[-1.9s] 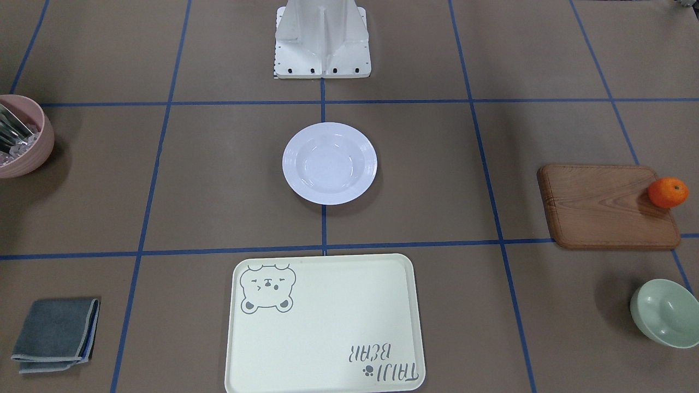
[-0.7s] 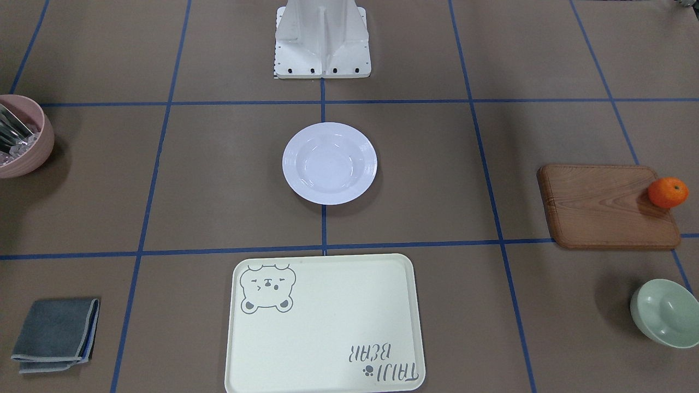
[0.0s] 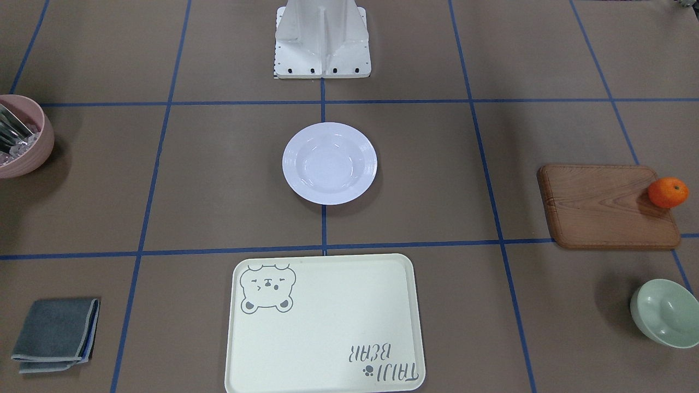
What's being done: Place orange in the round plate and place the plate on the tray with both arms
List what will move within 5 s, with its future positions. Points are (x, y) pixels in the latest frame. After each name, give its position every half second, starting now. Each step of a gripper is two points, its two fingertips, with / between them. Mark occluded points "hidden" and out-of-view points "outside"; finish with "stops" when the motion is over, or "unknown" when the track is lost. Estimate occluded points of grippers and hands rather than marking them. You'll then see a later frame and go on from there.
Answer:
orange: (667, 193) (667, 193) (667, 193) (667, 193) (667, 193) (667, 193) (667, 193) (667, 193) (667, 193) (666, 196) (631, 207)
robot's left gripper: outside outside outside outside outside/(682, 183) (697, 185)/(660, 184) (692, 187)/(656, 186) (692, 190)/(656, 190) (686, 191)/(652, 191) (680, 193)/(652, 192) (677, 207)/(645, 205)

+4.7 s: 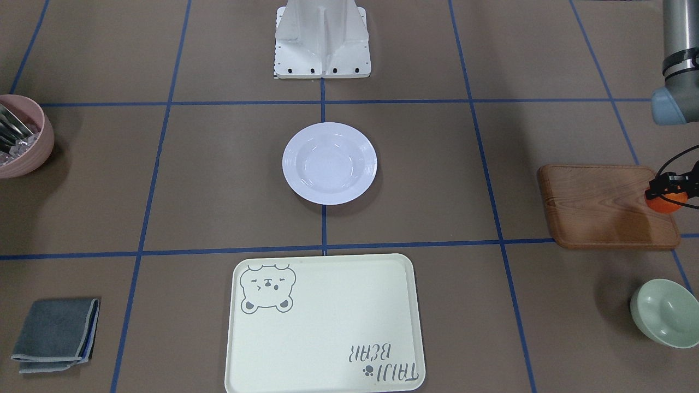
orange: (665, 198) (609, 213) (536, 212) (431, 178) (361, 158) (342, 158) (332, 154) (322, 149) stops
robot's left gripper: (679, 196)/(650, 195) (669, 214)/(635, 215) (514, 199)/(483, 208) (399, 155)/(371, 163) (365, 154)/(338, 160) (356, 152)/(327, 157) (370, 161)/(334, 166) (469, 196)/(431, 200) (592, 229)/(546, 231) (672, 240)/(625, 246) outside/(663, 247)
robot's right gripper: outside outside outside outside outside outside outside outside (81, 179)/(46, 182) (180, 184)/(150, 186) (262, 179)/(235, 183)

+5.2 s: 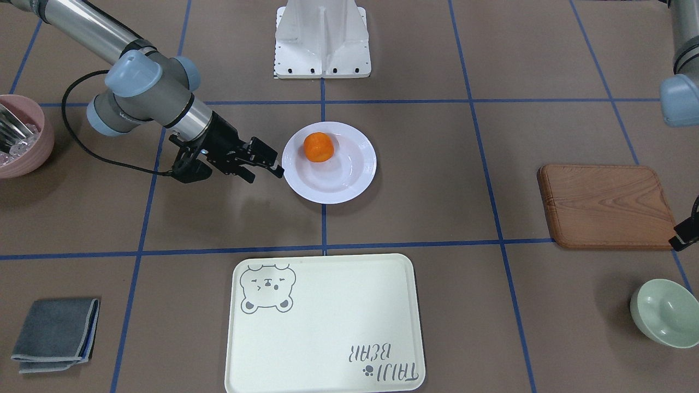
orange: (318, 147) (318, 147) (318, 147) (318, 147) (318, 147) (318, 147) (318, 147) (318, 147) (323, 146) (328, 147) (335, 158)
robot's right gripper: (280, 175)/(254, 179) (293, 171)/(269, 177) (297, 169)/(274, 175) (301, 163)/(280, 170) (305, 161)/(286, 167) (310, 158)/(291, 165) (311, 158)/(292, 165) (310, 160)/(296, 165) (310, 161)/(298, 165) (310, 162)/(304, 164) (310, 162)/(305, 164)

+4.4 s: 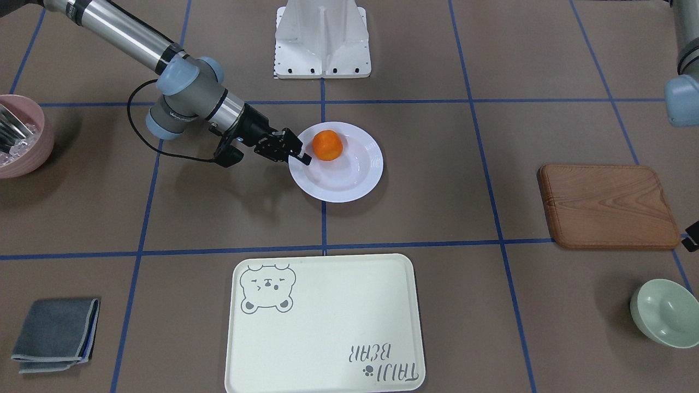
orange: (327, 145) (334, 156) (341, 167) (348, 179) (359, 184) (369, 188) (376, 204) (368, 262) (357, 307) (344, 342) (336, 332)
white round plate: (335, 162) (339, 162) (343, 162) (347, 163) (351, 168) (355, 173) (357, 187) (351, 240) (342, 282) (331, 316) (328, 318)
robot's right gripper: (310, 162)/(303, 164) (310, 162)/(305, 164) (313, 161)/(309, 162) (315, 161)/(314, 161) (320, 159)/(319, 160) (323, 159)/(321, 159) (321, 175)/(320, 176) (310, 230)/(309, 230) (311, 278)/(309, 278) (297, 294)/(296, 293) (296, 296)/(292, 293)

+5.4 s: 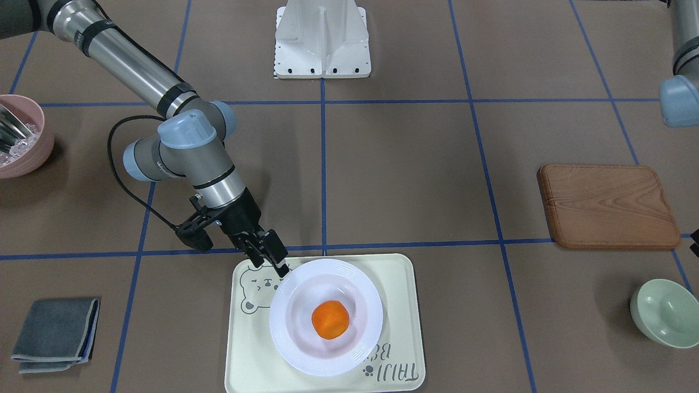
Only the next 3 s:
orange: (330, 319) (327, 313) (324, 306) stops
robot's left gripper: outside/(697, 251) outside/(696, 249) outside/(690, 242) outside/(684, 223) outside/(691, 199) outside outside
robot's right gripper: (284, 277)/(263, 268) (231, 256)/(198, 246) (84, 248)/(43, 238) outside outside outside outside

